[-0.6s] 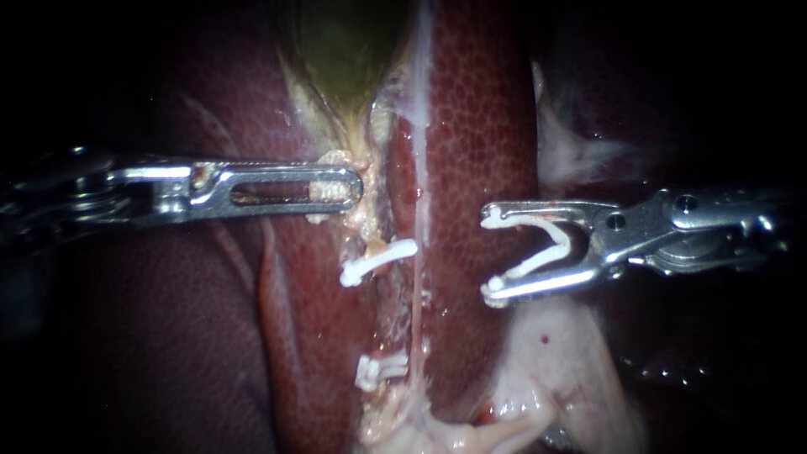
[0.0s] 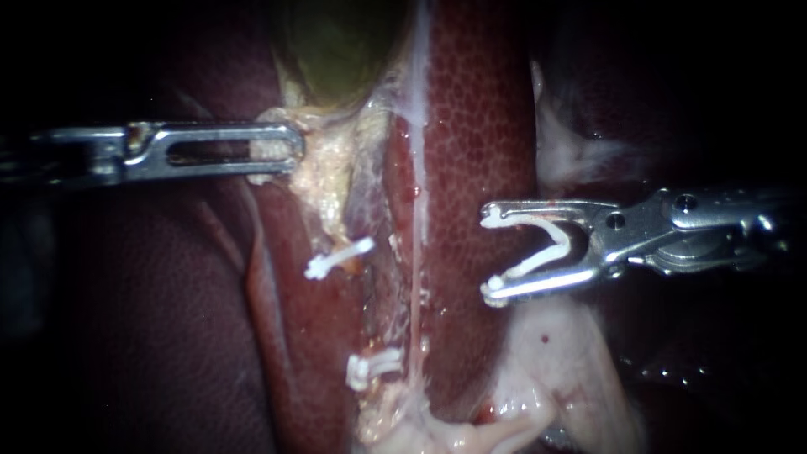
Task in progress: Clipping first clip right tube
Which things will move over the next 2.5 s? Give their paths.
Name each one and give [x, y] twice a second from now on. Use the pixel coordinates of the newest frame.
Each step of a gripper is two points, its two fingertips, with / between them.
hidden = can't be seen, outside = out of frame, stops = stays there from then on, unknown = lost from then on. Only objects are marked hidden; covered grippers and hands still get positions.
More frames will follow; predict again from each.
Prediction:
white surgical clip: [527, 247] [527, 247] [492, 260] [446, 299] [416, 326] [409, 335]
left gripper: [304, 146]/[299, 154] [270, 131]/[265, 139] stops
right gripper: [484, 211]/[485, 299] [484, 211]/[485, 299] [453, 227]/[451, 308] [413, 271]/[410, 342] [386, 304]/[382, 365] [376, 319]/[377, 368]

